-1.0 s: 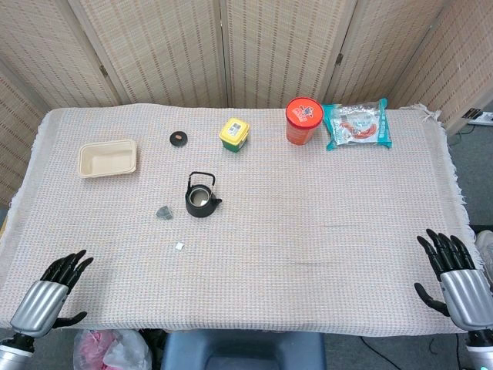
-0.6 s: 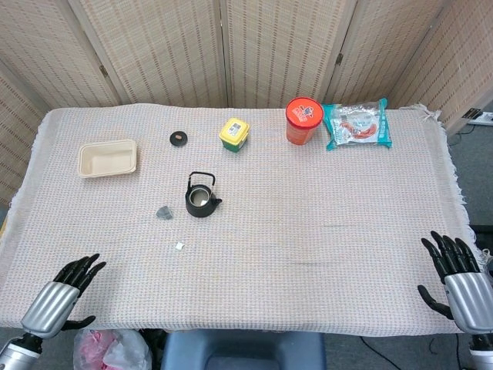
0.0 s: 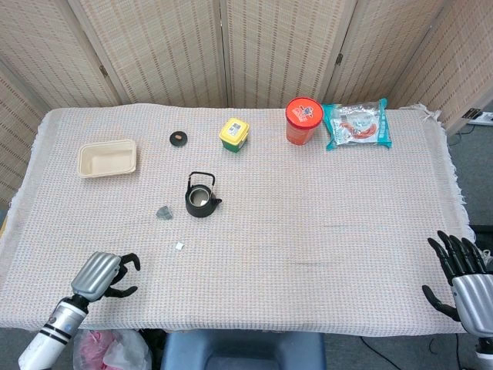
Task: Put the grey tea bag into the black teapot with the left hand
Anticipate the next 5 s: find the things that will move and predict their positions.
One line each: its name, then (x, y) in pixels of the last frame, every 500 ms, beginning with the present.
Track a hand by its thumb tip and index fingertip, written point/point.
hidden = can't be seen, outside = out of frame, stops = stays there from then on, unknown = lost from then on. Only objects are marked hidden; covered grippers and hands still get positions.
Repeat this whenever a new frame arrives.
grey tea bag: (164, 213) (164, 213) (164, 213) (164, 213) (164, 213) (164, 213) (164, 213) (164, 213) (185, 233) (196, 192) (204, 220)
left robot hand: (136, 288)/(139, 269) (171, 267)/(174, 252) (184, 254)/(187, 238) (184, 251)/(187, 239) (181, 250)/(183, 242) (177, 246)/(178, 241) (173, 241)/(174, 237) (171, 234)/(172, 230) (178, 212)/(178, 208) (192, 187)/(193, 183) (196, 182)/(196, 178)
right robot hand: (424, 287)/(428, 239) (428, 283)/(434, 236) (433, 282)/(444, 234) (434, 281)/(445, 234) (434, 282)/(444, 234) (431, 281)/(441, 234) (429, 282)/(438, 235) (429, 285)/(436, 237) (432, 285)/(442, 237) (441, 279)/(454, 230) (445, 275)/(460, 227)

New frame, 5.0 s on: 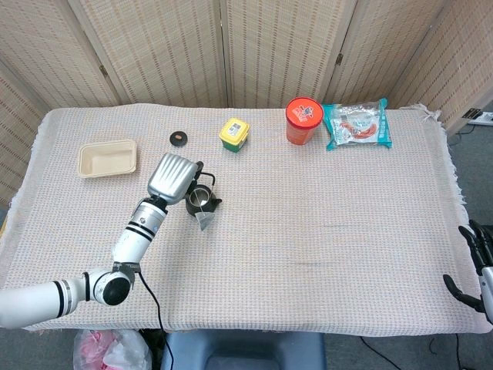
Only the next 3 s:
grey tea bag: (204, 220) (193, 208) (205, 187) (200, 194) (199, 198) stops
left robot hand: (196, 182)/(196, 178) (193, 179)/(195, 175) (195, 174)/(196, 170) (187, 178)/(189, 175) (173, 188)/(174, 184) (155, 225)/(168, 181) (147, 256)/(164, 208)
right robot hand: (445, 275)/(460, 227) (444, 273)/(460, 224) (445, 271)/(461, 224) (442, 272)/(455, 224) (438, 272)/(451, 224) (433, 274)/(445, 226) (430, 279)/(439, 230)

